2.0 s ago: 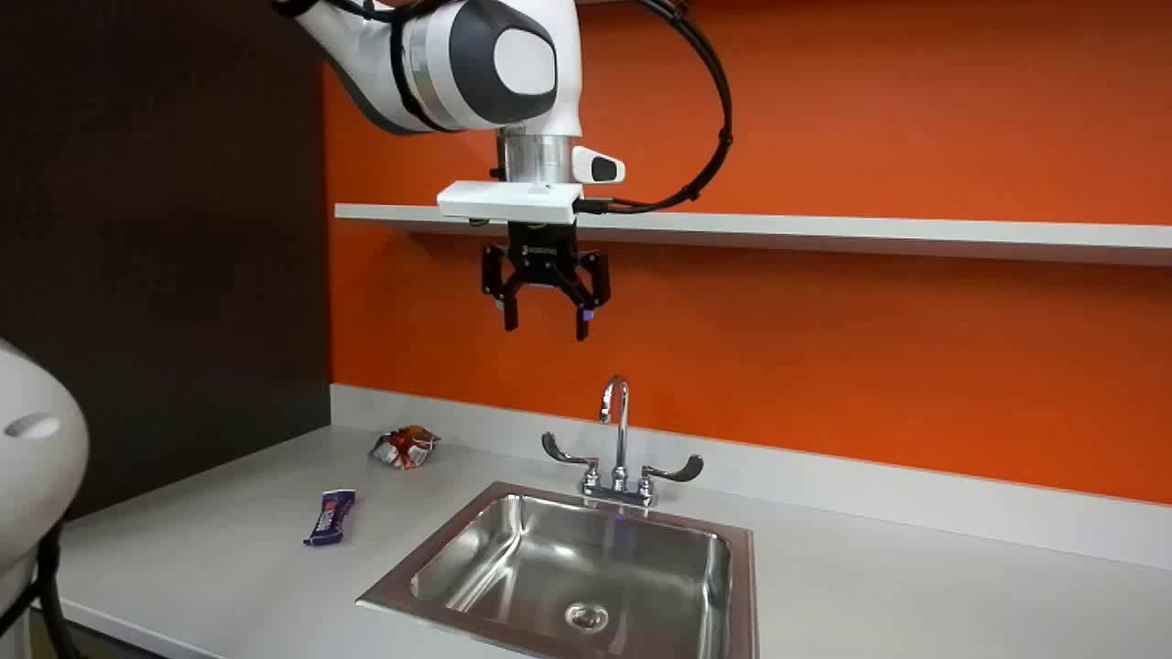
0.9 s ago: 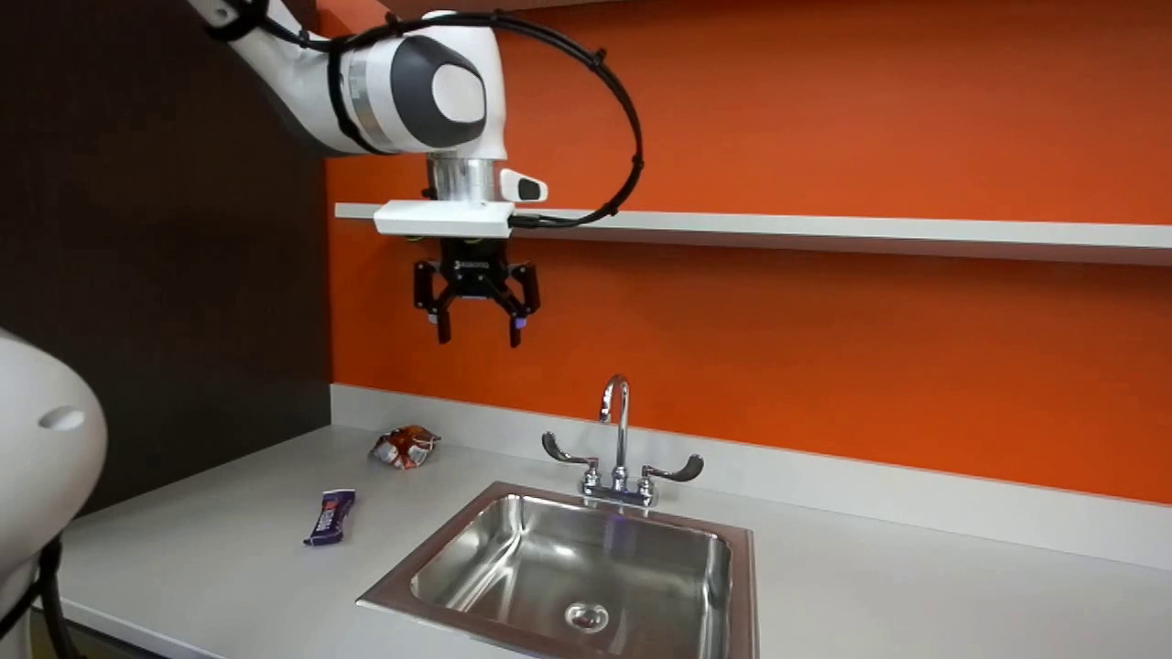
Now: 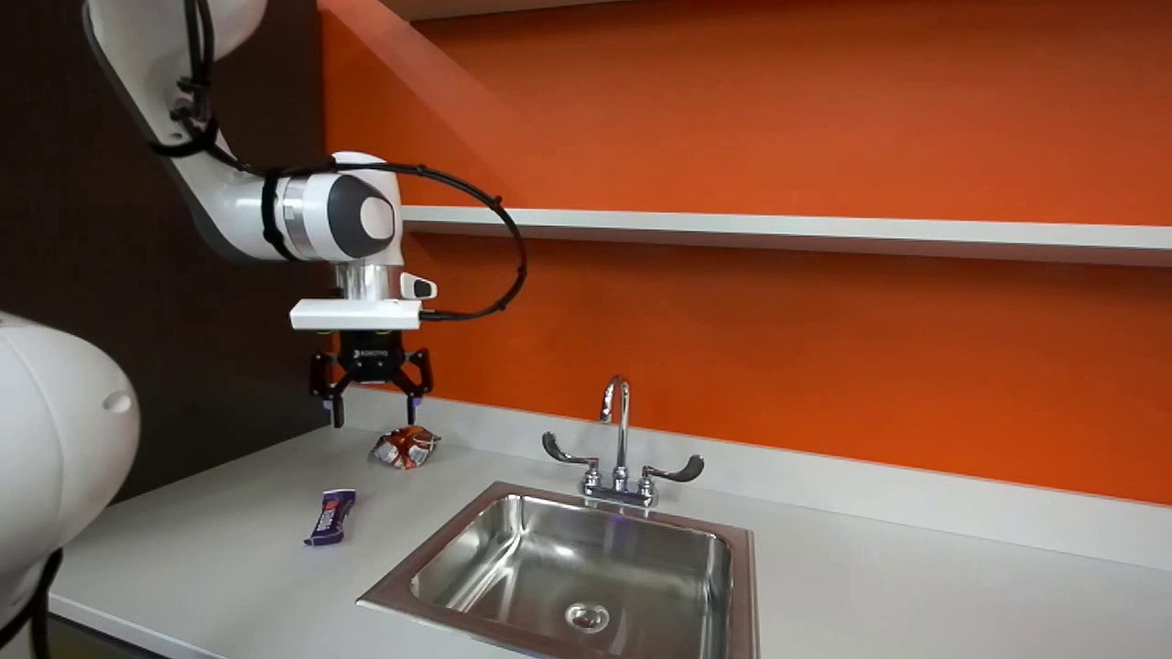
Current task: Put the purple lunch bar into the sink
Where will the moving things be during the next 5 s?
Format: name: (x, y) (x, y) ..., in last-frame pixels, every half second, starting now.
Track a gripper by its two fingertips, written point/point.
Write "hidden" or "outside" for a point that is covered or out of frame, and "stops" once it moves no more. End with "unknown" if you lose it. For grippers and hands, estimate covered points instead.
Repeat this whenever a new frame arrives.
purple chocolate bar: (331, 516) (331, 516) (331, 516) (331, 516) (331, 516) (331, 516) (331, 516) (331, 516) (331, 516) (337, 513) (344, 487)
gripper: (411, 422)/(344, 427) (394, 453)/(329, 457) (364, 470)/(298, 475) (350, 488)/(285, 493) (348, 503)/(283, 508) (349, 511)/(286, 516) (355, 512)/(294, 517) (361, 513)/(301, 518) (358, 519)/(312, 523) (352, 520)/(334, 522) (360, 497)/(342, 498)

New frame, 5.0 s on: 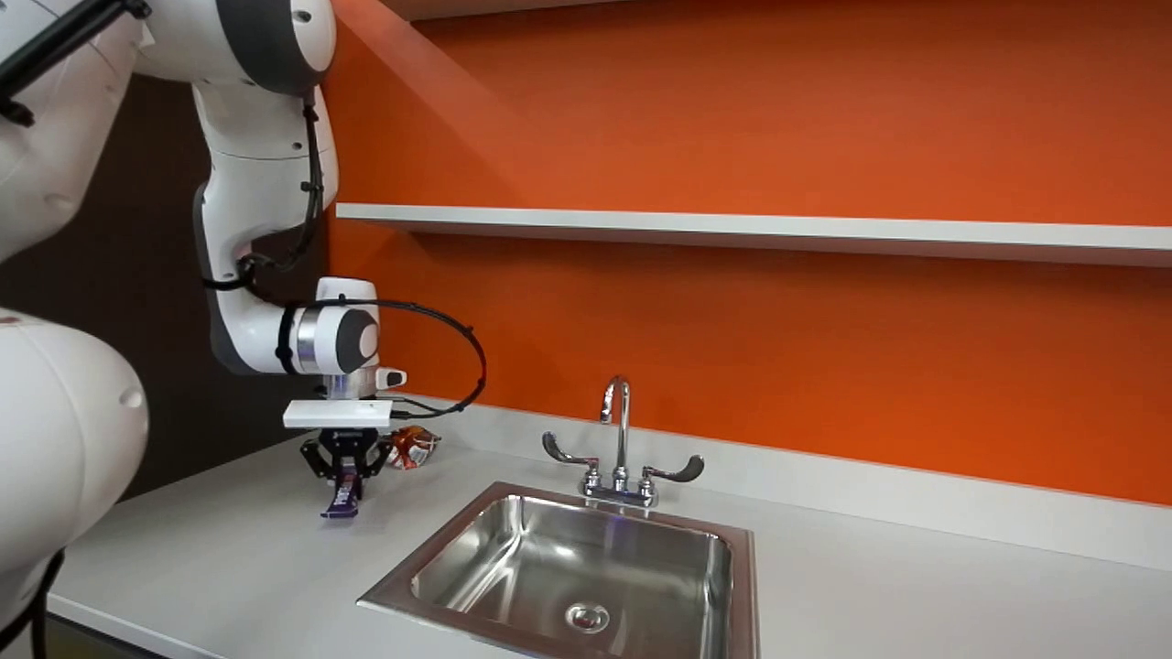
purple chocolate bar: (344, 487) (383, 468) (437, 470) (499, 483) (519, 513) (523, 548) (522, 579) (523, 597) (526, 601) stops
gripper: (360, 497)/(342, 498) (387, 473)/(370, 474) (469, 472)/(453, 471) (531, 484)/(515, 482) (534, 518)/(518, 515) (538, 552)/(523, 548) (536, 589)/(521, 584) (534, 606)/(519, 600) (536, 609)/(518, 602) (559, 589)/(515, 573) (569, 550)/(521, 535)

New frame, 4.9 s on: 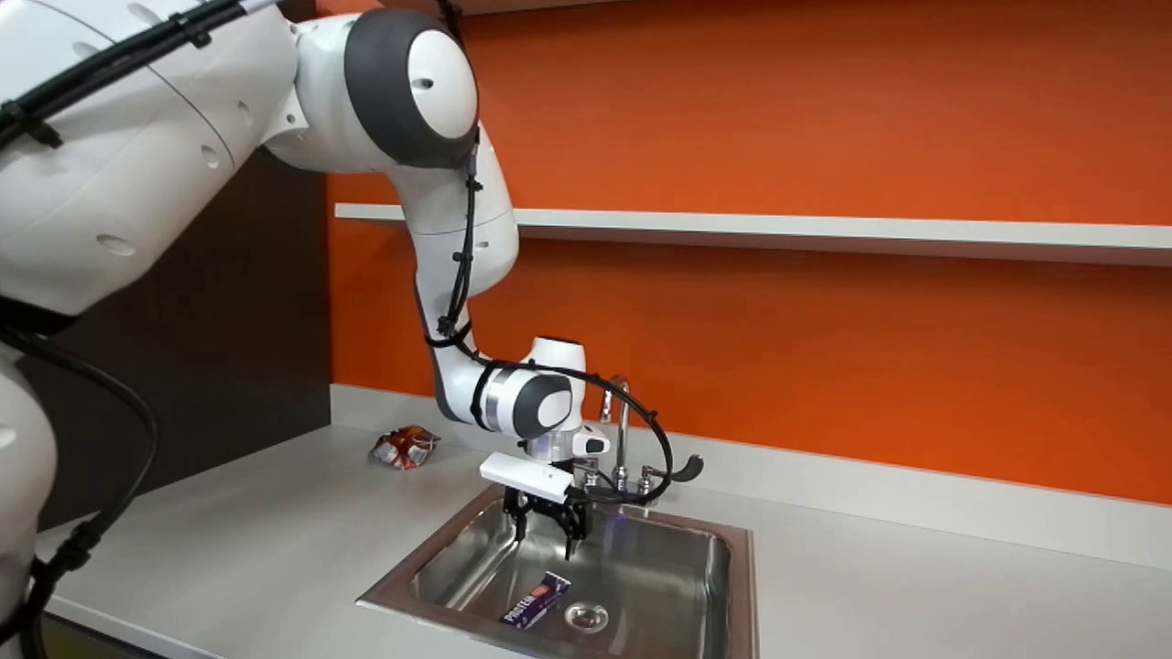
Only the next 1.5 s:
gripper: (569, 558)/(522, 543) (555, 540)/(505, 524) (523, 536)/(468, 520) (503, 531)/(441, 517)

